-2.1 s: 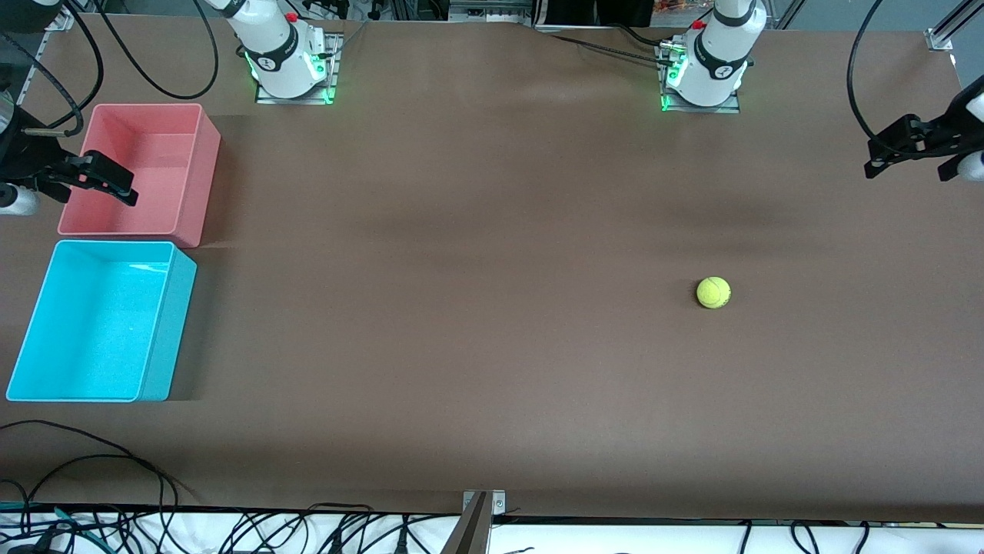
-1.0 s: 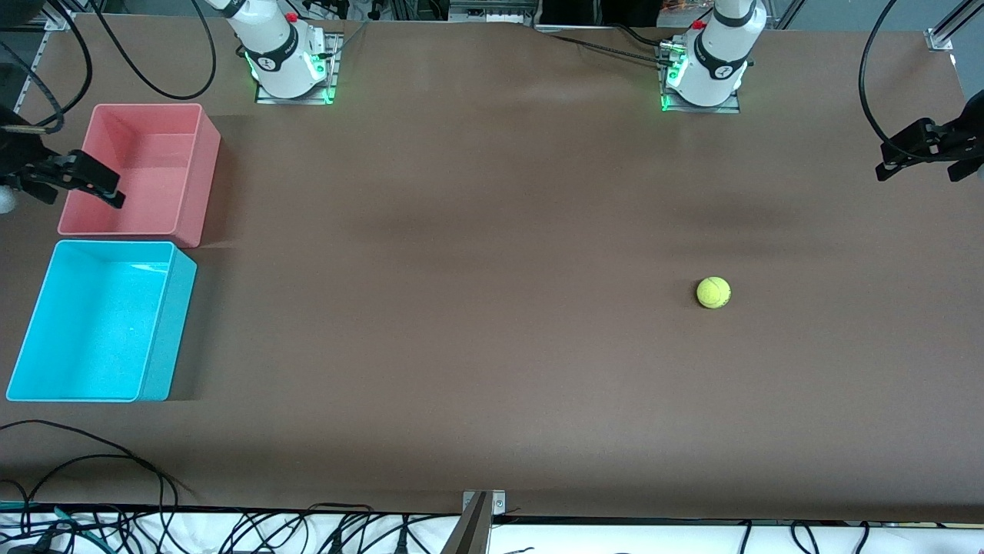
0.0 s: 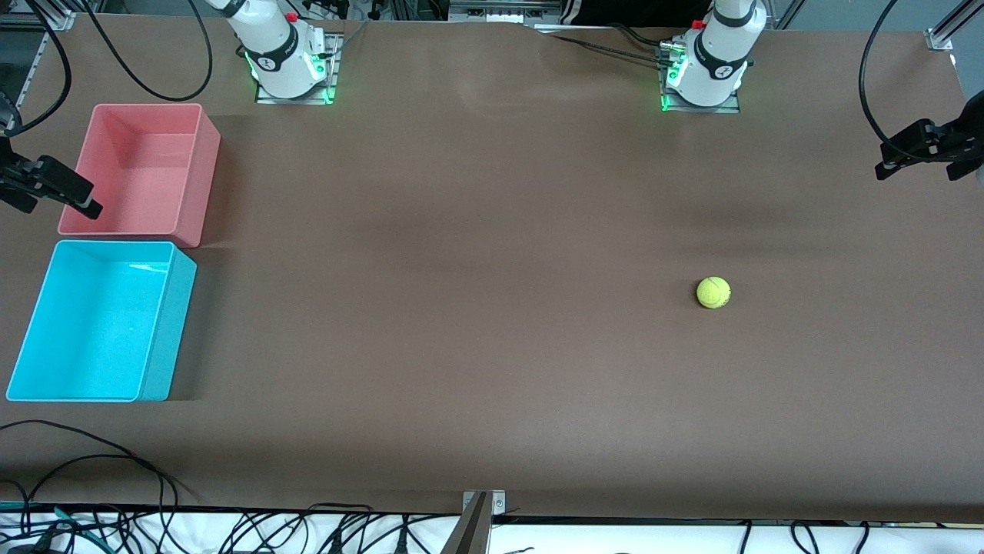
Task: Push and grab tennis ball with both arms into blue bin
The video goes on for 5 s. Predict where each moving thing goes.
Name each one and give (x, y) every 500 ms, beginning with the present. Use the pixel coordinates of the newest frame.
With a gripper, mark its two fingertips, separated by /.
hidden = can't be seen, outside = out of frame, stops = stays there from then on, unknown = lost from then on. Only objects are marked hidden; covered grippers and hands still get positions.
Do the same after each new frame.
robot's left gripper: (881, 173)/(947, 173) (876, 173)/(942, 174) (876, 173)/(943, 174) (876, 173)/(943, 174) (876, 173)/(943, 174) (876, 173)/(943, 173) (876, 173)/(943, 173) (876, 173)/(943, 173) (865, 171)/(932, 174) (874, 172)/(940, 173) (845, 212)/(903, 213)
robot's right gripper: (36, 208)/(95, 213) (41, 218)/(100, 223) (38, 220)/(97, 226) (39, 223)/(98, 229) (38, 231)/(97, 237) stops

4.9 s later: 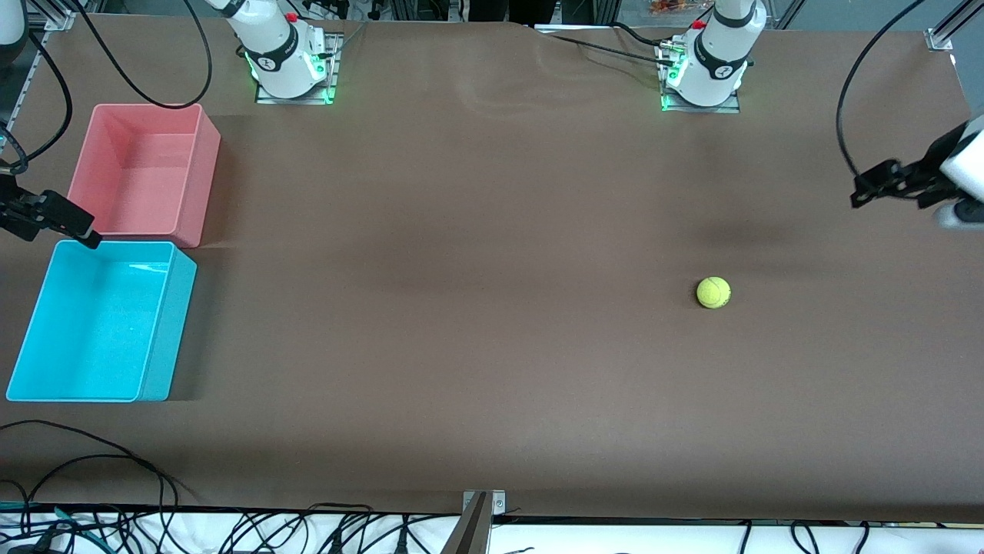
yellow tennis ball: (713, 292) (713, 292) (713, 292) (713, 292) (713, 292) (713, 292) (713, 292) (711, 292) (709, 292) (608, 282) (521, 274)
robot's left gripper: (856, 201)/(916, 201) (812, 244)/(864, 245) (787, 259)/(811, 262) (792, 261)/(792, 262) (772, 271)/(772, 271) (756, 290)/(756, 290) (743, 295)/(743, 295) (743, 295)/(743, 296) (727, 299)/(727, 299) (677, 306)/(678, 306) (685, 307)/(685, 307)

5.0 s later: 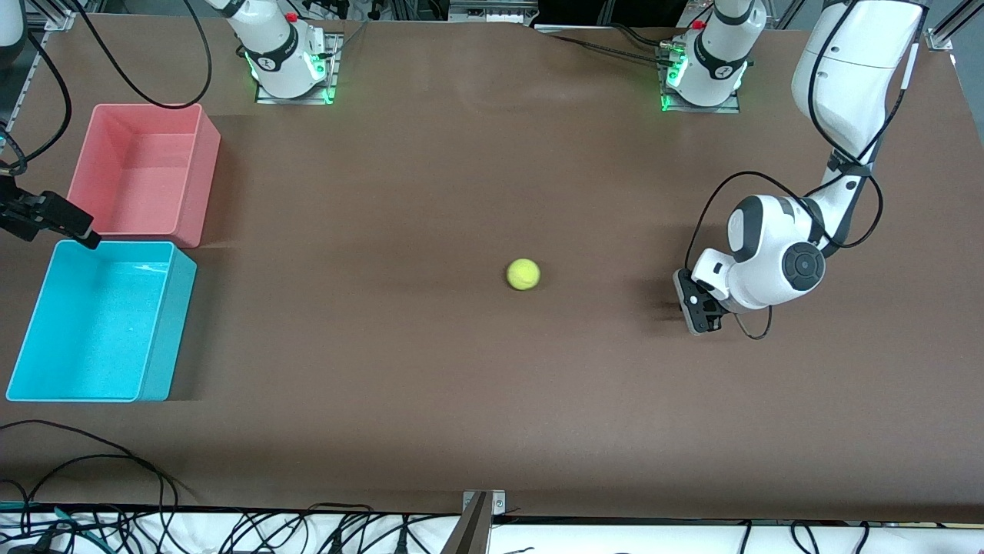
yellow tennis ball: (523, 274) (444, 272) (380, 277) (330, 283) (301, 289) (271, 294) (256, 303) (253, 311) (254, 317) (251, 323) (214, 308)
robot's left gripper: (685, 307)/(685, 307) (692, 306)/(695, 313) (719, 288)/(733, 320) (804, 270)/(839, 312) (852, 210)/(898, 255) (877, 161)/(942, 184) (873, 157)/(942, 160) (867, 157)/(934, 160) stops
robot's right gripper: (37, 236)/(94, 243) (36, 238)/(92, 246) (90, 247)/(140, 258) (170, 252)/(217, 259) (220, 257)/(263, 263) (245, 273)/(285, 278) (248, 287)/(289, 289) (238, 296)/(280, 295) (224, 317)/(268, 317) (236, 323)/(266, 325) (220, 321)/(250, 325)

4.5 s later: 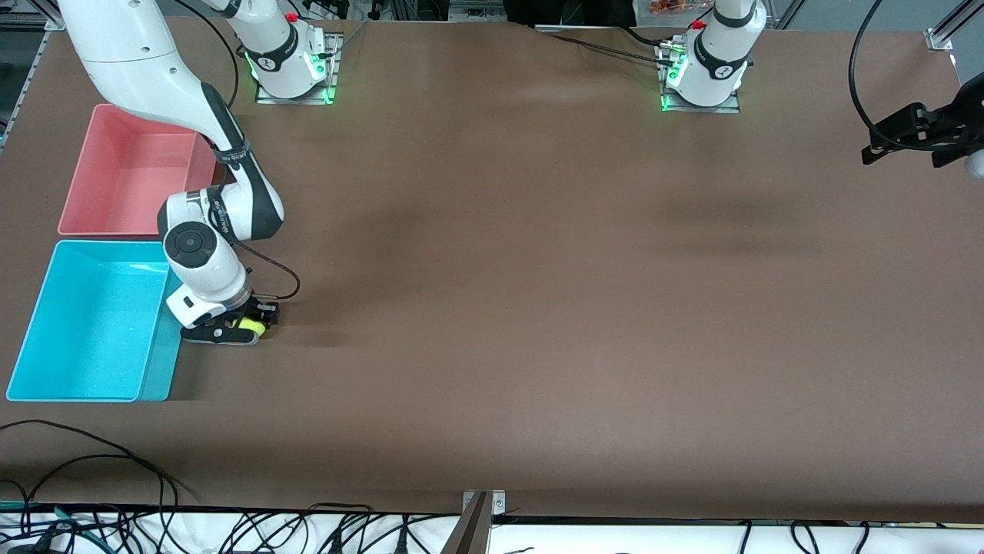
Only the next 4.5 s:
yellow tennis ball: (251, 323) (210, 307) (170, 290) (131, 274) (143, 273) (151, 273) stops
robot's right gripper: (237, 323)/(266, 325) (212, 319)/(242, 324) (123, 305)/(155, 312) (124, 271)/(152, 273) (139, 266)/(162, 264) (127, 272)/(160, 267) (74, 274)/(113, 272) (57, 258)/(107, 264) (72, 222)/(125, 225) (43, 183)/(103, 185)

